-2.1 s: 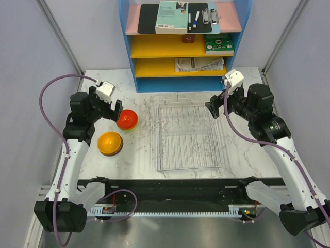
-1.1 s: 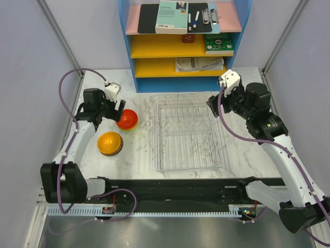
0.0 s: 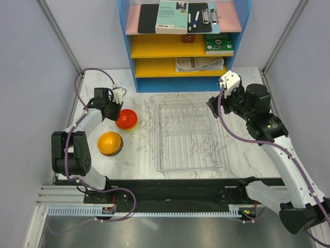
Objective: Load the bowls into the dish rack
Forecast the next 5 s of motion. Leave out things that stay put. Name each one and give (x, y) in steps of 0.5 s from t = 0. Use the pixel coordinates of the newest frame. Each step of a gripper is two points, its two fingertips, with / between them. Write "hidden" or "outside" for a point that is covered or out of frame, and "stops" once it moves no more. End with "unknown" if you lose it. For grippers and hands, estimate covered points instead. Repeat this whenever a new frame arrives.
red bowl: (127, 119) (127, 116) (131, 108) (143, 107) (156, 106) (163, 107) (163, 107) (163, 107) (163, 110) (180, 103) (203, 98)
robot's left gripper: (116, 115)/(119, 116) (118, 113)/(118, 113) (125, 101)/(125, 101) (152, 101)/(152, 101) (157, 97)/(157, 97) (159, 97)/(159, 97) (160, 97)/(160, 97) (161, 96)/(161, 96) (158, 92)/(163, 98) (120, 90)/(133, 98) (117, 100)/(129, 107)
robot's right gripper: (207, 103)/(224, 89) (207, 103)/(224, 89) (198, 101)/(213, 90) (176, 94)/(183, 93) (173, 100)/(179, 100) (169, 106)/(174, 106) (168, 105)/(172, 107) (168, 107)/(169, 108) (167, 109)/(169, 110) (181, 103)/(189, 102) (199, 101)/(211, 96)

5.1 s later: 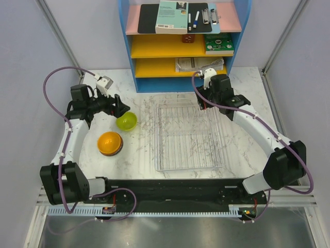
red bowl: (205, 98) (204, 107) (204, 112) (201, 115) (199, 117) (199, 118) (197, 119) (196, 120) (192, 121) stops
robot's right gripper: (199, 102)/(211, 96) (199, 113)/(211, 106) (197, 116)/(210, 111) (195, 118)/(207, 113) (193, 120)/(205, 115) (192, 120)/(205, 116) (190, 121)/(202, 117) (190, 122)/(202, 117) (186, 126)/(201, 119) (184, 119)/(200, 111) (198, 104)/(214, 98)

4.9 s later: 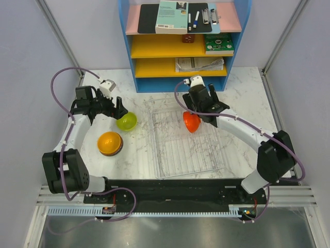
red bowl: (192, 122) (192, 122) (198, 118) (198, 117) stops
lime green bowl: (127, 121) (127, 121) (127, 121) (127, 121) (127, 121) (127, 121) (127, 121) (133, 113) (145, 108) (155, 113) (157, 112)
clear wire dish rack: (184, 137) (184, 137) (189, 131) (190, 129) stops
robot's left gripper: (115, 105)/(127, 111) (114, 106)/(127, 112) (115, 106)/(127, 112) (115, 107)/(128, 113) (116, 109)/(128, 115) (114, 114)/(127, 120) (119, 120)/(123, 122) (123, 109)/(123, 109) (154, 102)/(154, 102) stops
robot's right gripper: (195, 105)/(212, 98) (205, 99)/(221, 95) (215, 96)/(231, 94) (214, 94)/(230, 92) (214, 93)/(230, 91) (206, 87)/(223, 85) (192, 89)/(209, 84) (183, 95)/(198, 89) (169, 106)/(177, 103) (168, 108)/(173, 108) (167, 107)/(170, 109)

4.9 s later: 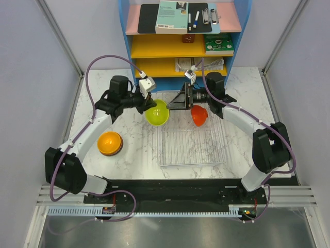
lime green bowl: (157, 113) (156, 110) (159, 110) (160, 111) (160, 114) (167, 109) (177, 99) (178, 99) (176, 104) (175, 110) (174, 112)
robot's left gripper: (156, 104)/(156, 104) (155, 100)/(155, 100) (157, 101)/(157, 101) (159, 102)/(159, 102) (157, 99)/(160, 104) (120, 92)/(134, 102) (97, 113)/(113, 117) (86, 115)/(104, 118) (83, 116)/(102, 117) stops
robot's right gripper: (167, 107)/(171, 108) (166, 108)/(169, 110) (165, 108)/(167, 110) (166, 109)/(167, 110) (166, 109)/(167, 112) (169, 109)/(174, 111) (177, 96)/(188, 96) (171, 100)/(184, 97) (170, 105)/(183, 102) (169, 111)/(181, 107) (168, 113)/(180, 109)

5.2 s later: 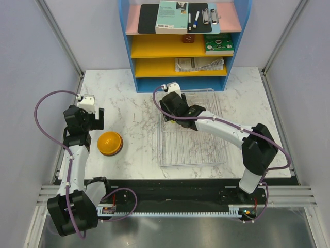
lime green bowl: (173, 113) (172, 113) (171, 115) (170, 117) (168, 118) stops
robot's left gripper: (82, 116)/(100, 118) (82, 116)/(100, 118) (82, 116)/(100, 118) (82, 116)/(100, 118) (82, 116)/(100, 118) (82, 116)/(100, 118) (82, 118)/(100, 120) (90, 125)/(106, 131) (89, 124)/(105, 132) (93, 131)/(106, 140) (97, 133)/(107, 141)
robot's right gripper: (167, 113)/(180, 109) (166, 114)/(178, 110) (165, 116)/(177, 111) (163, 119)/(175, 114) (159, 123)/(174, 116) (158, 121)/(173, 113) (163, 111)/(178, 101) (177, 98)/(193, 86) (179, 109)/(194, 96) (178, 112)/(193, 98) (178, 112)/(193, 99)

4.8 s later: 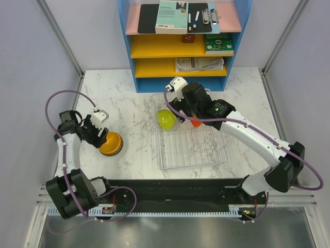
yellow-orange bowl: (109, 143) (109, 143) (110, 143) (109, 143) (109, 139) (113, 130) (145, 118) (156, 114) (161, 113) stops
robot's left gripper: (96, 132)/(106, 140) (98, 133)/(107, 141) (102, 136)/(105, 139) (103, 135)/(103, 135) (103, 131)/(103, 131) (108, 119)/(108, 119) (142, 107)/(142, 107) (157, 101)/(157, 101) (158, 99)/(158, 99) (159, 100)/(159, 100) (159, 97)/(160, 101)
robot's right gripper: (178, 112)/(193, 99) (178, 113)/(192, 99) (177, 114)/(191, 100) (177, 113)/(191, 100) (176, 113)/(191, 99) (173, 109)/(187, 99) (163, 109)/(173, 104) (163, 113)/(171, 111) (166, 111)/(171, 112) stops

